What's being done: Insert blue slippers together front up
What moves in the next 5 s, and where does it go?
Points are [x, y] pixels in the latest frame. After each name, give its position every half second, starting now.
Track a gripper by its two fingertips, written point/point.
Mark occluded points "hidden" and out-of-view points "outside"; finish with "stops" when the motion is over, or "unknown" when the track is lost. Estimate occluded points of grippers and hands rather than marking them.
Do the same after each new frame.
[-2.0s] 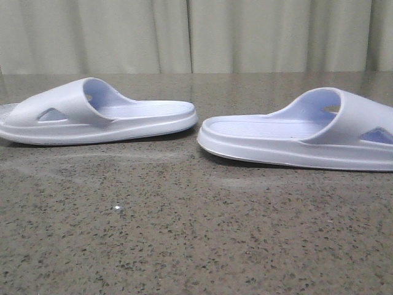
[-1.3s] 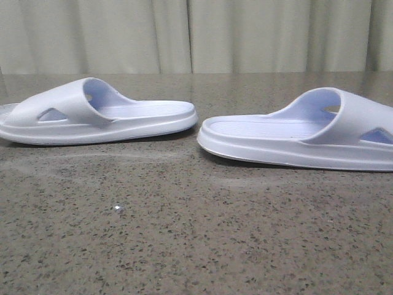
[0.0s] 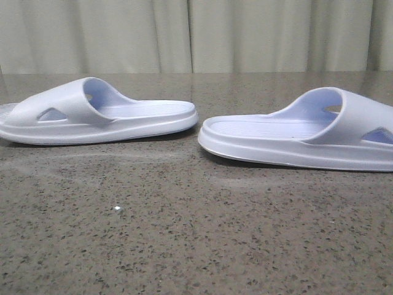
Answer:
light blue slipper: [96, 116] [96, 116] [96, 116] [96, 116] [96, 116] [96, 116] [97, 116] [98, 115] [100, 114] [104, 104] [119, 55]
left gripper: outside outside outside outside outside outside outside [34, 97]/[3, 142] [24, 107]/[4, 136] [16, 115]/[5, 132] outside

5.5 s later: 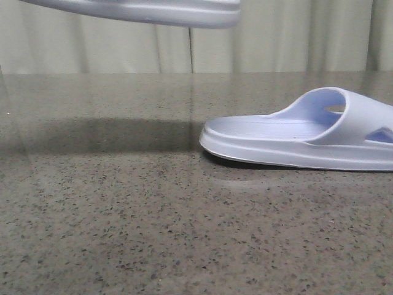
light blue slipper: [134, 5] [140, 4] [145, 4] [143, 5] [142, 5] [141, 6] [141, 6] [145, 5] [148, 3] [155, 2] [172, 1]
light blue slipper: [313, 135] [313, 135] [313, 135] [313, 135] [313, 135] [313, 135] [313, 135] [313, 135] [310, 132] [307, 117] [310, 97]

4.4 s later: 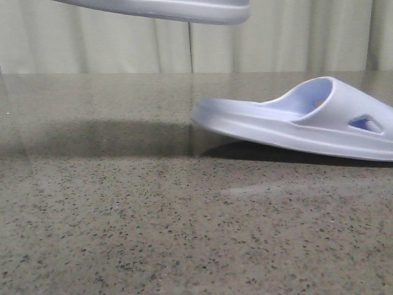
light blue slipper: [151, 2] [172, 1] hidden hidden hidden hidden hidden hidden [227, 2] [231, 2] [232, 3]
light blue slipper: [306, 122] [310, 97] hidden hidden hidden hidden hidden hidden hidden hidden hidden

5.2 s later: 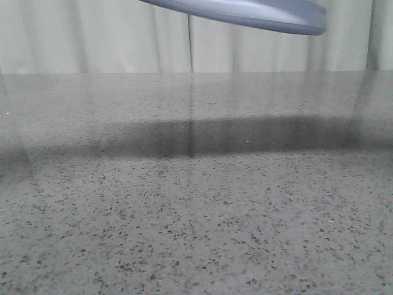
light blue slipper: [231, 4] [222, 9] [214, 12] [205, 12] [211, 9] [212, 21] [209, 42] [196, 87] [186, 115] [185, 122] [184, 129]
light blue slipper: hidden hidden [313, 4] [295, 2] [285, 1] [292, 5] [300, 18] [293, 65] [287, 95] [284, 96] [282, 97]
left gripper: outside outside outside outside outside outside [102, 9]/[88, 16] [106, 55]/[93, 68] [106, 84]/[92, 102] [89, 69]/[64, 89] [72, 55]/[36, 76]

